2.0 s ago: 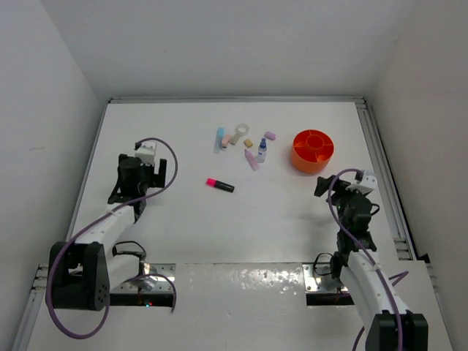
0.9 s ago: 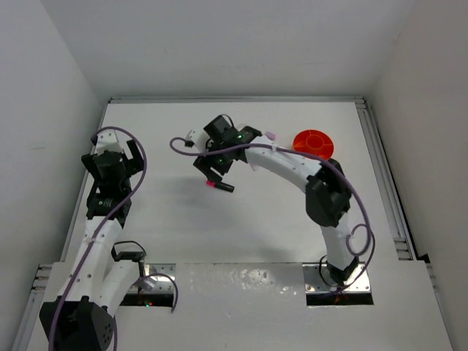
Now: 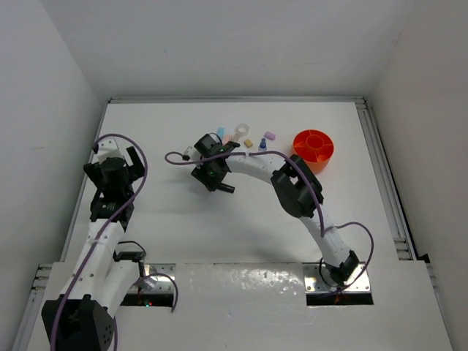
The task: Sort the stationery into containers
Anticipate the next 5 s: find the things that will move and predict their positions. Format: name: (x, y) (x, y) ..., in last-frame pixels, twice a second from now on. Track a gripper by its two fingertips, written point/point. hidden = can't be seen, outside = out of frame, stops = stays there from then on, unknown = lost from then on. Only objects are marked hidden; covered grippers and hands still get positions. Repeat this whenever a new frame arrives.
black highlighter with pink cap: (221, 186) (221, 193) (215, 184) (283, 127) (328, 139) (324, 142) (326, 140) (322, 151) (320, 158) hidden hidden
robot's left gripper: (104, 173)/(132, 162) (103, 171)/(131, 160) (103, 168)/(131, 157) (104, 164)/(133, 153) (108, 163)/(137, 153) (113, 157)/(141, 150) (114, 157)/(143, 150) (113, 156)/(142, 149) (114, 155)/(143, 149) (125, 153)/(150, 150) (140, 145)/(162, 144)
robot's right gripper: (210, 189)/(216, 180) (213, 195)/(217, 188) (209, 183)/(212, 178) (287, 119)/(293, 119) (327, 131)/(333, 131) (323, 135)/(328, 134) (326, 132)/(331, 131) (324, 142)/(328, 141) (323, 136)/(339, 132) (301, 122)/(308, 120) (258, 152)/(274, 146)

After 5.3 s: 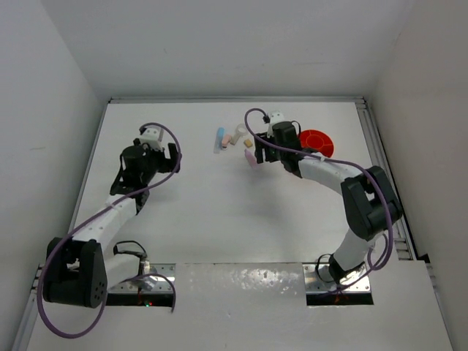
small clear bottle with blue cap: (262, 151) (262, 151) (262, 151) hidden hidden hidden hidden (312, 143) (312, 143) (312, 143) hidden
robot's left gripper: (159, 151)/(180, 154) (170, 158)/(190, 163) (167, 155)/(188, 159) (165, 149)/(187, 153) (166, 149)/(188, 154) (164, 149)/(186, 153) (163, 149)/(186, 153) (181, 131)/(199, 134) (238, 138)/(257, 140) (245, 154)/(263, 153) (244, 156)/(258, 156)
robot's right gripper: (256, 153)/(273, 149) (254, 154)/(266, 151) (257, 150)/(264, 148) (261, 124)/(268, 122) (315, 117)/(323, 118) (314, 134)/(322, 135) (308, 135)/(325, 136) (306, 115)/(328, 116) (306, 108)/(328, 109) (297, 129)/(319, 129) (297, 128)/(318, 128)

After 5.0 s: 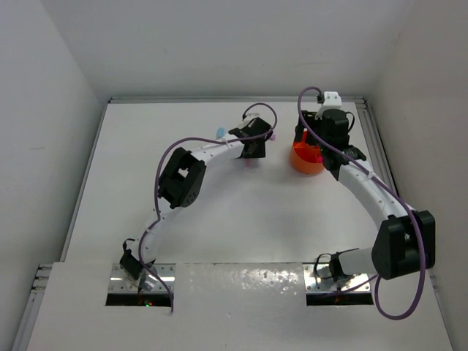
lilac highlighter body: (249, 159) (246, 160) (244, 161) (222, 159) (200, 154) (190, 151) (188, 149) (192, 146) (214, 138) (226, 133) (228, 131)
lilac highlighter cap: (270, 136) (270, 136) (270, 136) (270, 136) (270, 136) (270, 136) (269, 137) (266, 137) (252, 93) (237, 83) (228, 96)
robot's left gripper: (244, 156)/(258, 156) (243, 159)/(248, 160) (239, 159)/(244, 161) (220, 141)/(225, 144) (199, 151)/(204, 154) (189, 149)/(194, 152) (185, 147)/(190, 149) (190, 144)/(195, 147) (218, 134)/(220, 138) (233, 124)/(236, 129) (229, 123)/(231, 128)
robot's right gripper: (297, 128)/(318, 128) (298, 126)/(319, 126) (293, 129)/(314, 126) (289, 106)/(309, 100) (259, 114)/(276, 107) (260, 137)/(273, 131) (261, 137)/(270, 134) (265, 138)/(267, 137) (254, 82)/(258, 79) (224, 93)/(225, 89) (227, 99)/(227, 94)

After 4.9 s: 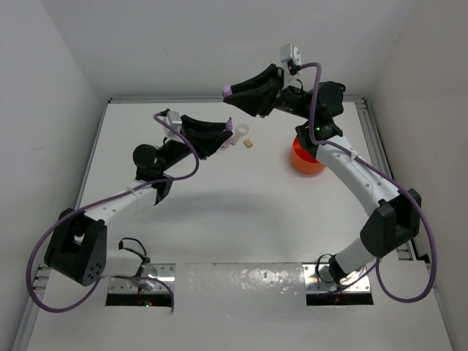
lilac highlighter cap: (227, 92) (228, 103) (223, 104) (221, 105) (220, 106) (220, 109) (223, 112) (224, 110) (224, 109) (224, 112) (224, 117)
robot's left gripper: (229, 126)/(232, 131) (227, 123)/(230, 128) (226, 124)/(228, 129) (223, 123)/(226, 128) (223, 122)/(225, 126) (220, 120)/(223, 125) (223, 123)/(226, 128) (224, 121)/(226, 124) (222, 120)/(224, 123) (223, 122)/(225, 125) (224, 127)/(226, 130)
robot's right gripper: (226, 94)/(226, 89) (227, 107)/(227, 102) (219, 107)/(219, 102) (219, 108)/(219, 103) (217, 109)/(217, 105) (218, 112)/(218, 108) (221, 115)/(220, 111) (223, 112)/(223, 108) (219, 112)/(220, 108) (223, 115)/(224, 111) (221, 122)/(223, 118)

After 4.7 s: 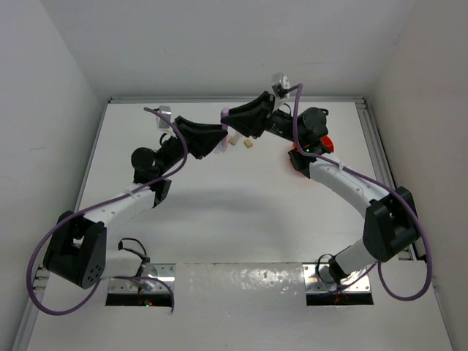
lilac highlighter body: (224, 134) (225, 138) (223, 137) (217, 129) (215, 125) (214, 120) (214, 119) (214, 119) (224, 122) (228, 134) (228, 143)
lilac highlighter cap: (224, 115) (224, 119) (220, 119) (213, 112) (211, 108) (211, 104) (210, 103) (210, 103) (220, 107) (223, 120) (222, 131)
robot's left gripper: (223, 125)/(225, 128) (224, 129)/(226, 132) (221, 129)/(224, 133) (215, 120)/(217, 125) (215, 118)/(218, 123) (213, 112)/(216, 116) (212, 112)/(216, 116) (212, 112)/(217, 117) (204, 115)/(218, 139) (206, 122)/(211, 138) (218, 121)/(222, 143)
robot's right gripper: (221, 119)/(223, 115) (221, 123)/(223, 119) (219, 132)/(221, 125) (218, 150)/(221, 138) (214, 147)/(221, 132) (206, 134)/(213, 123) (206, 128)/(211, 121) (207, 124)/(210, 120) (217, 127)/(219, 123) (228, 147)/(229, 143) (224, 154)/(225, 149)

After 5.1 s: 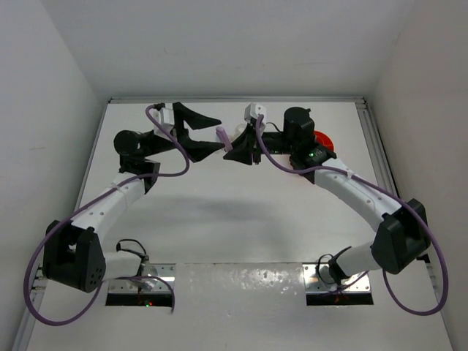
lilac highlighter body: (227, 144) (227, 143) (226, 139) (226, 135) (225, 136) (229, 133) (234, 129) (232, 129) stops
lilac highlighter cap: (221, 132) (221, 131) (222, 128) (224, 124) (225, 127) (232, 123) (238, 117) (236, 117) stops
robot's left gripper: (221, 123)/(224, 142) (226, 131)/(227, 137) (227, 126)/(228, 132) (229, 123)/(230, 129) (231, 129)/(232, 136) (229, 132)/(230, 149) (225, 141)/(225, 170) (228, 131)/(233, 147) (230, 137)/(231, 144) stops
robot's right gripper: (224, 154)/(224, 150) (223, 155)/(223, 150) (223, 147)/(224, 142) (221, 141)/(222, 136) (218, 145)/(218, 142) (218, 147)/(218, 143) (228, 129)/(229, 125) (221, 134)/(222, 130) stops

